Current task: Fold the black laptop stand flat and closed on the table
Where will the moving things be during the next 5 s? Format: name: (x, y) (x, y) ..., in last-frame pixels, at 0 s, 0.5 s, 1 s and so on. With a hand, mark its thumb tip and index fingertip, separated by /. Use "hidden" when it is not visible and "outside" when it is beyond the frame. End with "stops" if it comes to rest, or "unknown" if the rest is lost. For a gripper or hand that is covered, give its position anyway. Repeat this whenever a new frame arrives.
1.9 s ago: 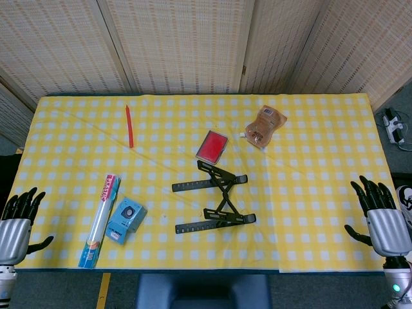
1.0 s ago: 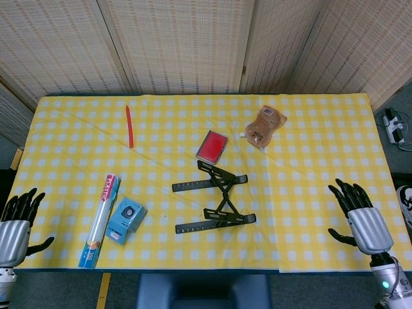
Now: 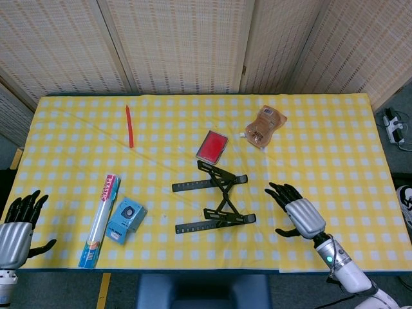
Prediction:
black laptop stand: (214, 198) (214, 198) (211, 196) (209, 194) (209, 193) (209, 193) (204, 199) (194, 213) (191, 216) stops
right robot hand: (276, 230)/(265, 190) (251, 227)/(239, 188) (232, 220)/(215, 180) (231, 215)/(215, 175) (242, 192)/(226, 167) (235, 177)/(219, 157) (219, 191)/(200, 168) (198, 206)/(177, 186) (209, 192)/(189, 176) (239, 217)/(223, 188) (224, 226)/(207, 198)

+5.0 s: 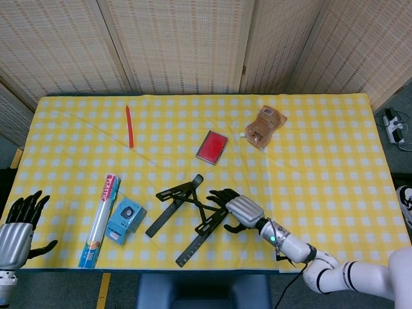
black laptop stand: (191, 216) (191, 216) (201, 204) (209, 198) (201, 205) (194, 213) (189, 219) (189, 218) (192, 212) (202, 199) (204, 200)
left robot hand: (57, 241)/(49, 196) (57, 239)/(50, 194) (56, 238)/(49, 193) (56, 238)/(48, 193) (56, 239)/(48, 194) (57, 239)/(49, 194) (59, 238)/(53, 193) (62, 237)/(56, 192) (65, 234)/(61, 190) (77, 227)/(77, 182) (83, 225)/(84, 181)
right robot hand: (224, 226)/(207, 198) (216, 220)/(196, 187) (226, 199)/(209, 164) (232, 190)/(217, 156) (222, 206)/(205, 176) (215, 219)/(196, 191) (214, 226)/(194, 198) (211, 221)/(192, 191) (211, 199)/(197, 165) (226, 184)/(211, 147) (229, 188)/(216, 151)

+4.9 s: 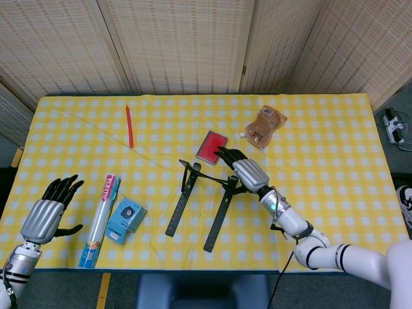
black laptop stand: (203, 201) (206, 195) (207, 191) stops
left robot hand: (82, 225)/(84, 181) (83, 225)/(84, 180) (89, 223)/(89, 178) (115, 217)/(120, 174) (112, 218)/(116, 174) (104, 220)/(107, 175) (100, 221)/(100, 175) (95, 221)/(94, 176) (89, 223)/(86, 178) (82, 225)/(78, 180) (81, 225)/(77, 180)
right robot hand: (228, 189)/(214, 153) (234, 182)/(225, 145) (239, 175)/(234, 140) (236, 185)/(229, 151) (237, 182)/(231, 149) (239, 179)/(234, 147) (240, 199)/(230, 165) (222, 217)/(206, 182) (177, 212)/(158, 183) (178, 198)/(165, 170) (183, 194)/(172, 167)

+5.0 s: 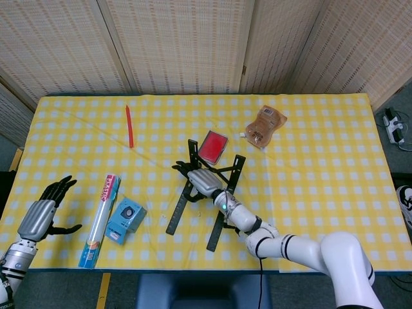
black laptop stand: (207, 191) (207, 191) (207, 191) (207, 191) (207, 191) (207, 191) (204, 195) (203, 202) (203, 206) stops
left robot hand: (81, 225)/(77, 180) (82, 226)/(76, 181) (83, 227)/(77, 182) (84, 228)/(78, 183) (82, 228)/(77, 183) (82, 227)/(77, 183) (82, 227)/(77, 183) (82, 227)/(77, 183) (85, 225)/(80, 180) (111, 212)/(121, 170) (149, 200)/(165, 163)
right robot hand: (183, 194)/(172, 167) (210, 209)/(195, 180) (237, 211)/(226, 180) (246, 196)/(242, 169) (236, 185)/(238, 165) (235, 185)/(236, 165) (233, 186)/(231, 167) (231, 193)/(224, 171) (232, 209)/(219, 181) (235, 220)/(215, 195) (237, 225)/(213, 203)

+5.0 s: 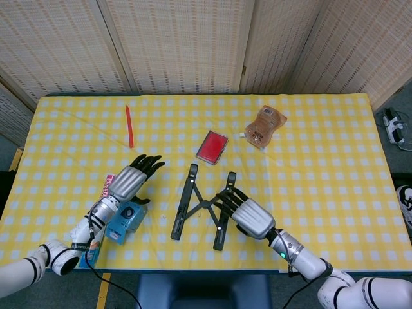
left robot hand: (149, 200)/(165, 163) (166, 199)/(182, 162) (177, 199)/(192, 163) (179, 201)/(193, 166) (182, 203)/(195, 168) (184, 204)/(197, 170) (185, 206)/(198, 171) (187, 208)/(201, 174) (183, 205)/(195, 169) (170, 196)/(179, 157) (160, 191)/(167, 150)
right robot hand: (237, 225)/(213, 203) (231, 223)/(210, 205) (226, 222)/(207, 206) (224, 225)/(202, 208) (222, 229)/(197, 214) (216, 231)/(193, 220) (210, 233)/(191, 225) (205, 234)/(187, 228) (204, 235)/(179, 225) (205, 228)/(183, 216) (207, 224)/(185, 211)

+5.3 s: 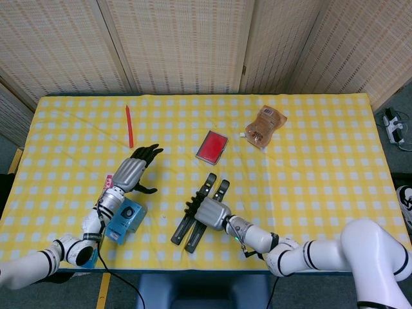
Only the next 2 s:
left robot hand: (156, 190)/(163, 149) (153, 189)/(158, 148) (149, 187)/(154, 147) (118, 186)/(116, 143) (62, 212)/(50, 167)
right robot hand: (207, 223)/(185, 211) (205, 221)/(180, 206) (201, 218)/(177, 201) (267, 198)/(249, 169) (324, 213)/(323, 176)

